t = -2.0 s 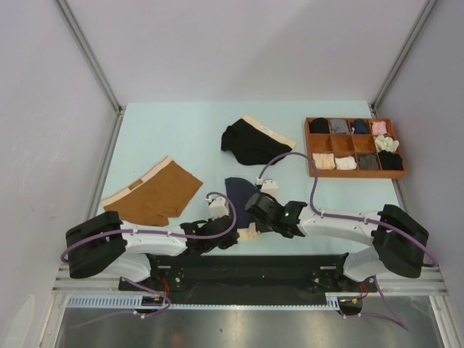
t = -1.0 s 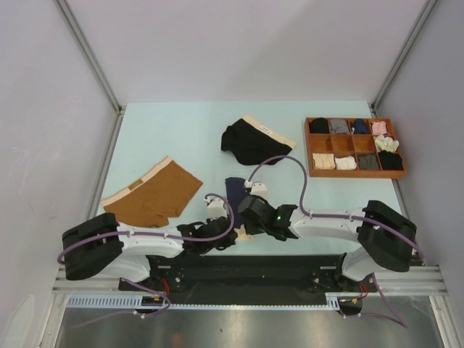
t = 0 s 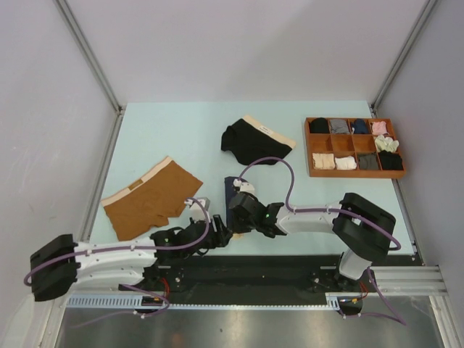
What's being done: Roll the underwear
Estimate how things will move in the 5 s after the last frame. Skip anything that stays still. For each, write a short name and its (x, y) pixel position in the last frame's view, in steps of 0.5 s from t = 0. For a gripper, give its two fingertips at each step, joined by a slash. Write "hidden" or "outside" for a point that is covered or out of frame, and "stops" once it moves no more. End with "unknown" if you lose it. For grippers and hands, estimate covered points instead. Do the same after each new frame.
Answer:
robot's left gripper: (217, 233)/(231, 232) (207, 221)/(222, 219) (217, 217)/(231, 214) (231, 215)/(231, 215) (233, 218)/(233, 218) (233, 219)/(233, 219) stops
robot's right gripper: (231, 227)/(231, 227) (230, 228)/(230, 228) (230, 228)/(230, 228) (232, 227)/(244, 225) (252, 199)/(260, 198) (244, 199)/(254, 199) (235, 194)/(243, 194) (230, 197)/(234, 196) (248, 189)/(261, 182) (243, 245)/(249, 229) (234, 250)/(238, 233)

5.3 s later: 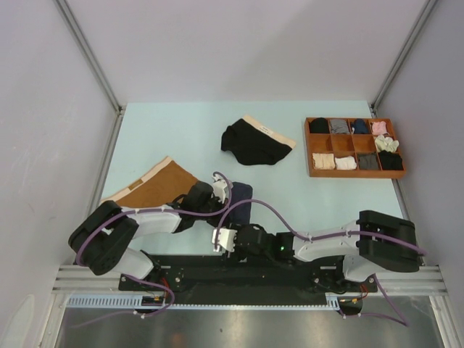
navy underwear with cream waistband: (239, 211) (239, 211) (239, 212) (242, 216) (243, 221) (243, 221) (245, 218) (246, 216) (246, 211) (247, 209) (248, 208)
robot's left gripper: (232, 221)/(232, 221) (232, 222)/(232, 222) (232, 223)/(232, 223) (232, 228)/(232, 228) (232, 231)/(232, 231) (231, 233)/(231, 233) (215, 222)/(232, 228) (204, 213)/(223, 218) (223, 222)/(235, 231) (226, 221)/(237, 228) (234, 220)/(238, 223)
robot's right gripper: (228, 249)/(231, 232) (230, 243)/(234, 225) (229, 252)/(231, 235) (226, 258)/(228, 241) (225, 255)/(229, 243) (229, 251)/(229, 251) (235, 241)/(235, 240) (238, 237)/(238, 237) (240, 229)/(240, 229) stops

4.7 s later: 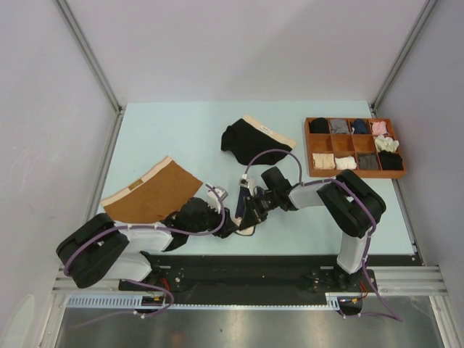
robot's left gripper: (229, 220)/(238, 226) (239, 219)/(239, 219) (241, 217)/(241, 217) (242, 214)/(242, 214) (236, 213)/(238, 214) (234, 216)/(242, 217) (243, 215)/(243, 215) (244, 215)/(244, 215) (237, 226)/(237, 226) (235, 229)/(235, 229) (235, 229)/(235, 229)
robot's right gripper: (240, 228)/(240, 228) (237, 228)/(242, 223) (242, 214)/(252, 204) (244, 220)/(251, 213) (245, 218)/(249, 215) (245, 216)/(248, 214) (245, 216)/(252, 210) (242, 224)/(254, 207) (242, 245)/(249, 225) (240, 239)/(247, 221) (243, 241)/(249, 224)

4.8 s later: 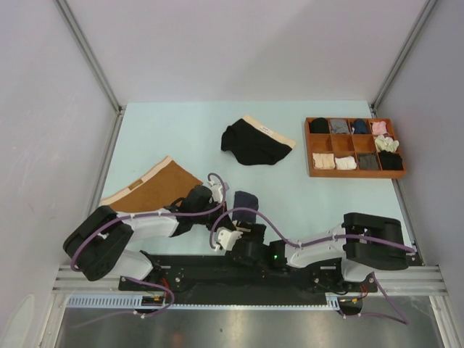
robot's left gripper: (235, 229)/(235, 229) (235, 229)/(235, 229) (233, 229)/(235, 230) (213, 216)/(231, 217) (209, 213)/(226, 217) (220, 219)/(233, 225) (231, 218)/(240, 223) (241, 215)/(241, 215) (249, 210)/(249, 210) stops
robot's right gripper: (242, 240)/(249, 222) (240, 238)/(244, 225) (240, 232)/(240, 232) (239, 236)/(239, 236) (241, 232)/(241, 232) (245, 225)/(245, 225) (244, 220)/(244, 220) (245, 214)/(250, 209) (246, 206)/(254, 195) (248, 218)/(254, 207) (252, 217)/(261, 204)

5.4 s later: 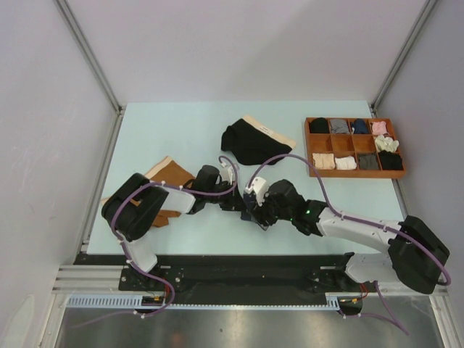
navy underwear with cream waistband: (253, 207) hidden hidden (248, 209) (243, 216) (238, 223) (239, 224) (239, 225) (240, 226) (242, 226) (245, 226)
robot's left gripper: (249, 210)/(249, 210) (247, 209)/(247, 209) (245, 208)/(246, 208) (232, 206)/(244, 204) (232, 206)/(243, 206) (231, 214)/(241, 215) (222, 210)/(235, 213) (215, 222)/(229, 219) (222, 227)/(234, 222) (229, 229)/(234, 227) (238, 227)/(238, 227)
robot's right gripper: (253, 218)/(261, 206) (251, 223)/(257, 210) (252, 212)/(252, 212) (245, 218)/(245, 218) (242, 226)/(242, 226) (238, 228)/(238, 228) (242, 227)/(242, 227) (241, 228)/(241, 228) (240, 229)/(240, 229) (240, 230)/(240, 230) (241, 230)/(250, 215)

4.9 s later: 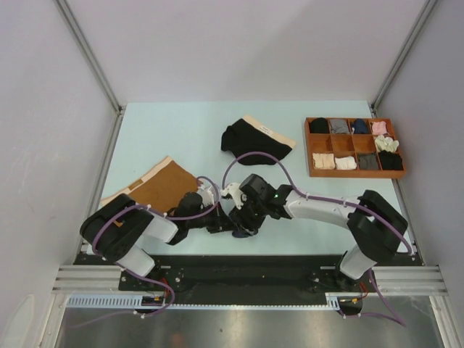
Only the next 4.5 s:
navy underwear with cream waistband: (244, 226) (246, 226) (246, 226) (248, 223) (251, 220) (283, 194) (320, 164) (357, 133) (361, 134) (362, 137)
robot's left gripper: (238, 227)/(238, 227) (239, 228)/(239, 228) (239, 228)/(239, 228) (239, 228)/(239, 228) (234, 225)/(241, 227) (212, 188)/(228, 187) (202, 176)/(218, 177) (198, 179)/(213, 177) stops
robot's right gripper: (241, 233)/(248, 222) (246, 221)/(256, 208) (242, 219)/(249, 208) (242, 227)/(246, 219) (247, 221)/(247, 221) (296, 159)/(296, 159) (352, 138)/(353, 138) (362, 132)/(363, 133) (366, 133)/(367, 133) (366, 139)/(366, 139)

